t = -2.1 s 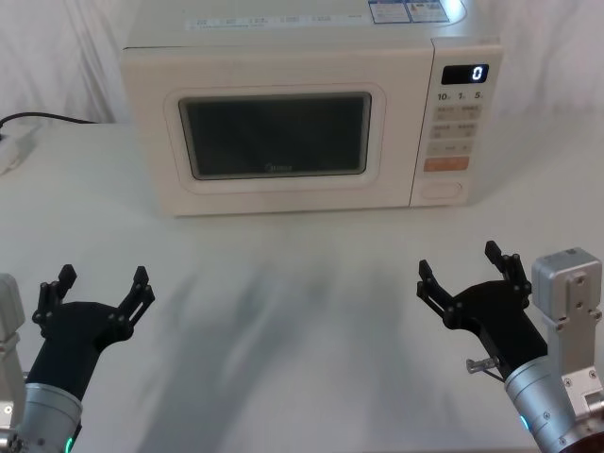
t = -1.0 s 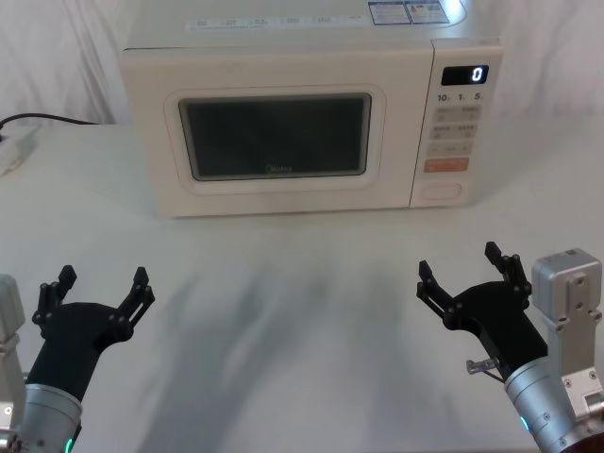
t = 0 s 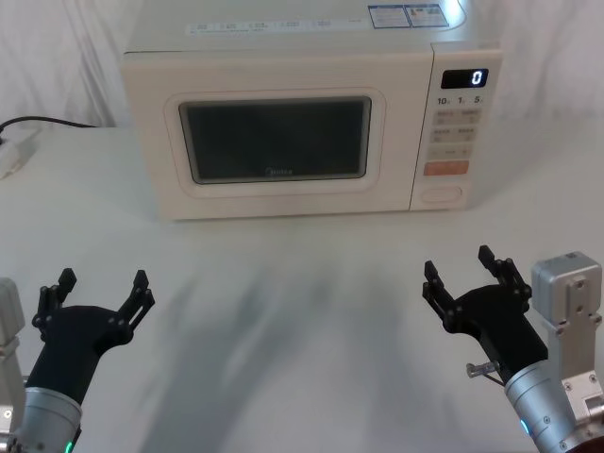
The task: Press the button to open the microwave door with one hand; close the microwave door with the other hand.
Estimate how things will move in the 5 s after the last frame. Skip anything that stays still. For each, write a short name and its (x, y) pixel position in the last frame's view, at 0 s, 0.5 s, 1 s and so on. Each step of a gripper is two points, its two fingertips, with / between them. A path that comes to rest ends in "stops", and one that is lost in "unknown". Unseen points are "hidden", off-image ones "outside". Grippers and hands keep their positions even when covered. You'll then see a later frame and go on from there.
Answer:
right gripper: (429, 263)/(484, 248) (441, 259)/(477, 249) (452, 255)/(470, 250) (456, 245)/(464, 243) (450, 226)/(458, 225) (446, 211)/(454, 210) (446, 205)/(453, 204) (447, 198)/(454, 197) (446, 191)/(454, 190) stops

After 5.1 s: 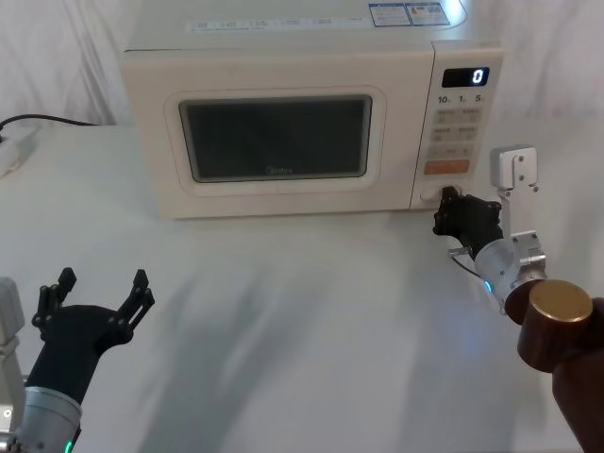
white microwave door: (280, 132) (280, 132) (280, 132) (279, 143) (261, 172) (222, 206) (198, 226) stops
right gripper: (445, 189)/(452, 188) (445, 189)/(452, 188) (444, 185)/(450, 184) (443, 184)/(449, 183) (443, 186)/(450, 185) (445, 188)/(452, 187) (445, 193)/(452, 192) (443, 203)/(450, 202) (440, 218)/(448, 216) (441, 226)/(449, 225) (442, 224)/(449, 223)

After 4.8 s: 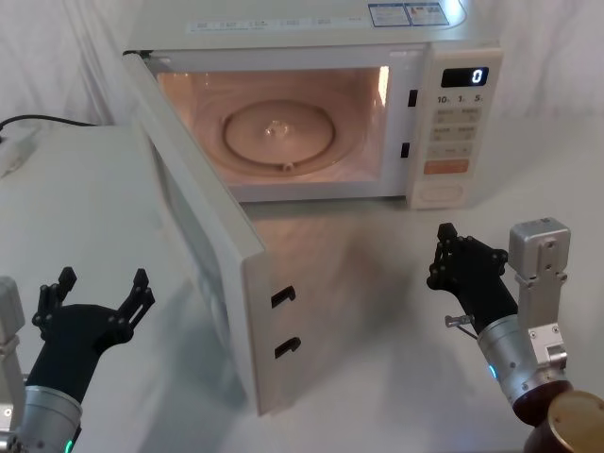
white microwave door: (198, 226) (198, 226) (198, 226) (198, 226) (198, 226) (198, 226) (198, 226) (198, 226) (198, 226) (198, 226) (217, 217)
left gripper: (69, 270)/(142, 272) (69, 268)/(142, 269) (70, 268)/(140, 269) (79, 267)/(131, 268) (94, 269)/(113, 269) (98, 272)/(107, 272) (98, 272)/(107, 272) (103, 244)/(111, 244) (114, 206)/(122, 207) (141, 171)/(150, 172) (171, 151)/(179, 153)

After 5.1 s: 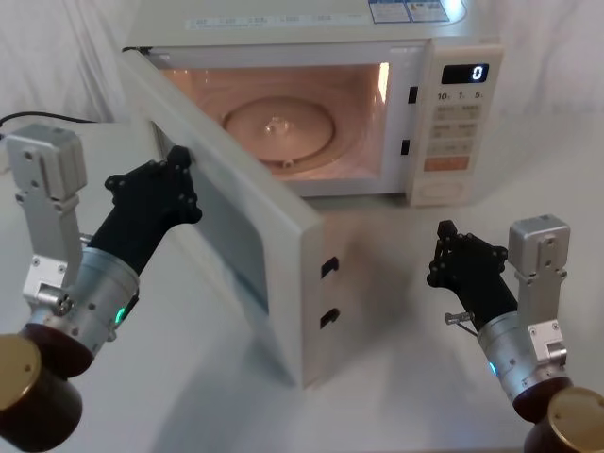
white microwave door: (222, 214) (246, 195) (265, 177) (275, 162) (279, 149) (280, 143) (281, 139) (282, 135) stops
left gripper: (176, 148)/(185, 150) (205, 134)/(214, 136) (233, 120)/(242, 122) (253, 105)/(261, 106) (268, 94)/(277, 95) (278, 85)/(287, 86) (280, 77)/(288, 78) (281, 72)/(289, 73) (283, 70)/(290, 71) (286, 69)/(293, 70) (287, 72)/(295, 73)

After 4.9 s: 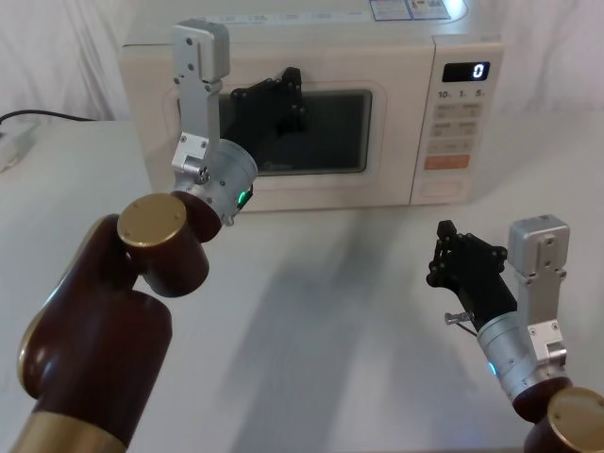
left gripper: (289, 69)/(296, 70) (274, 94)/(282, 95) (231, 153)/(239, 154) (185, 204)/(193, 204) (162, 229)/(171, 229) stops
right gripper: (442, 223)/(449, 222) (442, 224)/(449, 222) (442, 225)/(449, 224) (442, 225)/(449, 224) (442, 226)/(449, 225) (442, 226)/(449, 225) (442, 226)/(449, 225) (441, 224)/(450, 222) (428, 224)/(460, 217) (415, 226)/(472, 214) (413, 227)/(475, 214)

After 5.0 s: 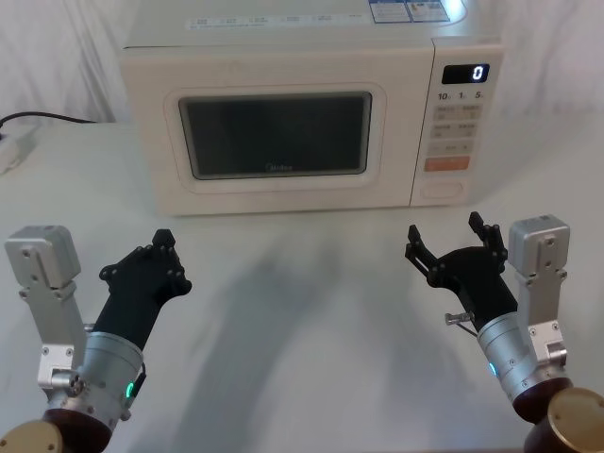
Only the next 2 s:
left gripper: (160, 231)/(168, 231) (152, 228)/(180, 228) (138, 229)/(194, 228) (136, 231)/(197, 230) (134, 233)/(198, 232)

